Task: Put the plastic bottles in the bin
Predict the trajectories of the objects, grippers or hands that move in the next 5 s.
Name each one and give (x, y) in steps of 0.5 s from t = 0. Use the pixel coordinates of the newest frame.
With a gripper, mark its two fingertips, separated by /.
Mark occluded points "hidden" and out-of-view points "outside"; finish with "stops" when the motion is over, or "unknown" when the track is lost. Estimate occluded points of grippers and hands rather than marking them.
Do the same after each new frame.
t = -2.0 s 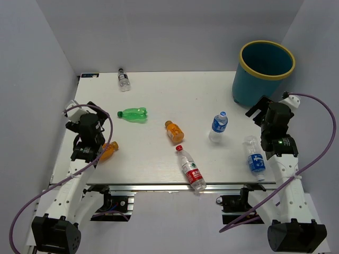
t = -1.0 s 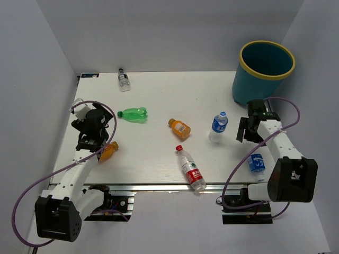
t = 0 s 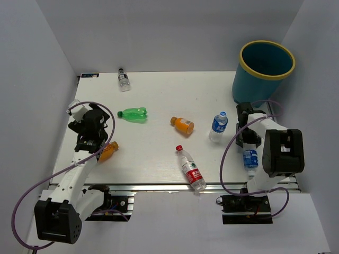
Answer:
clear bottle with blue label and white cap: (250, 155) (256, 80) hidden hidden hidden hidden hidden hidden hidden hidden hidden
clear bottle with blue label and blue cap: (218, 127) (218, 127) (218, 127) (218, 127) (218, 127) (218, 127) (216, 125) (238, 71) (260, 69) hidden hidden
orange juice bottle: (183, 125) (181, 126) (179, 129) (178, 130) (178, 130) (179, 129) (180, 128) (179, 128) stops
robot's left gripper: (84, 124)/(98, 111) (85, 124)/(99, 112) (84, 125)/(98, 112) (86, 125)/(100, 113) (87, 125)/(101, 113) (88, 127)/(102, 114) (87, 127)/(101, 114) (87, 128)/(101, 115) (87, 133)/(100, 119) stops
robot's right gripper: (244, 146)/(256, 147) (249, 68)/(265, 70) (263, 30)/(279, 31) (249, 38)/(271, 36) (207, 108)/(224, 106) (208, 118)/(225, 116) (212, 119)/(223, 118) (260, 45)/(275, 48) (266, 49)/(285, 53) (223, 55)/(243, 49) (172, 117)/(184, 108)

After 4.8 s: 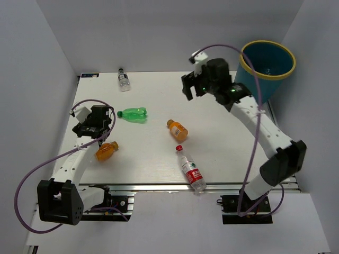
orange juice bottle: (177, 130) (178, 130) (183, 105) (250, 52) (261, 62) (258, 70) (258, 71) (258, 71) (258, 71) hidden hidden
clear bottle with red label and red cap: (191, 169) (191, 169) (191, 169) (191, 169) (191, 169) (191, 169) (191, 168) (190, 159) (208, 92) (263, 48) hidden
robot's right gripper: (183, 91)/(197, 82) (169, 131)/(179, 124) (169, 112)/(179, 107) (264, 28)/(281, 30) (255, 48)/(273, 51) (180, 109)/(195, 102) (174, 159)/(187, 150) (182, 160)/(191, 155) (203, 78)/(215, 78) (272, 13)/(286, 17) (250, 29)/(272, 29)

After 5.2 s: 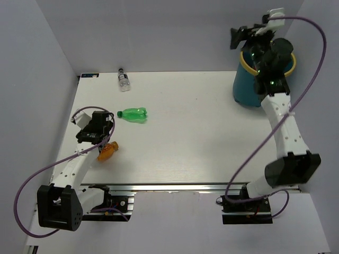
orange juice bottle: (108, 151) (108, 151) (108, 151) (110, 150) (112, 148) (141, 130) (160, 129) (165, 127) (186, 109) (256, 44) (258, 63)
robot's left gripper: (94, 139)/(105, 124) (95, 151)/(102, 134) (95, 159)/(101, 141) (96, 159)/(100, 142) (99, 154)/(103, 141) (127, 128)/(136, 118) (152, 126)/(162, 119) (154, 123)/(165, 116) (133, 110)/(146, 99) (114, 126)/(126, 113) (113, 130)/(125, 116)
robot's right gripper: (230, 29)/(252, 25) (186, 100)/(199, 96) (189, 104)/(202, 100) (191, 107)/(205, 103) (188, 115)/(200, 109) (172, 129)/(179, 119) (161, 133)/(169, 124) (157, 134)/(164, 128) (174, 117)/(183, 114) (249, 35)/(264, 38) (255, 58)/(272, 63)

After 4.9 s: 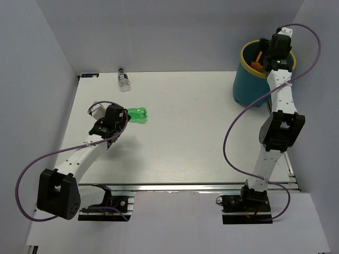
green plastic bottle: (133, 114) (133, 114) (133, 114) (132, 114) (133, 114) (152, 113) (163, 110) (166, 107) (202, 77) (250, 47) (253, 61)
robot's left gripper: (114, 129)/(125, 116) (116, 129)/(126, 116) (124, 125)/(131, 111) (127, 119)/(132, 106) (129, 117)/(134, 107) (146, 113)/(155, 105) (159, 113)/(168, 107) (158, 115)/(170, 107) (137, 99)/(149, 89) (123, 96)/(136, 87) (116, 92)/(130, 83)
robot's right gripper: (257, 56)/(273, 61) (257, 37)/(278, 38) (202, 86)/(217, 81) (199, 91)/(213, 85) (189, 118)/(201, 110) (174, 126)/(184, 117) (163, 121)/(175, 114) (161, 120)/(170, 115) (181, 105)/(192, 103) (255, 44)/(269, 45) (248, 55)/(266, 56)

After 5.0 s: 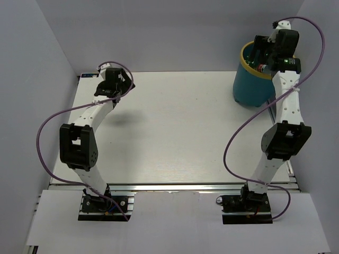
small clear bottle with black label: hidden hidden (123, 80) (124, 81) (149, 95) (180, 114) (187, 120) (189, 119) (221, 81) (252, 51) (258, 61)
robot's left gripper: (116, 93)/(130, 84) (114, 84)/(127, 78) (114, 79)/(127, 73) (121, 83)/(129, 79) (141, 91)/(150, 91) (177, 120)/(184, 127) (185, 124)/(191, 132) (182, 123)/(192, 134) (155, 109)/(171, 113) (113, 112)/(128, 104) (114, 116)/(128, 107)
robot's right gripper: (250, 54)/(268, 56) (212, 75)/(228, 67) (198, 92)/(209, 83) (196, 96)/(207, 88) (193, 113)/(203, 110) (190, 113)/(196, 110) (183, 115)/(189, 114) (184, 111)/(188, 110) (222, 66)/(231, 67) (262, 27)/(273, 30) (259, 31)/(278, 35)

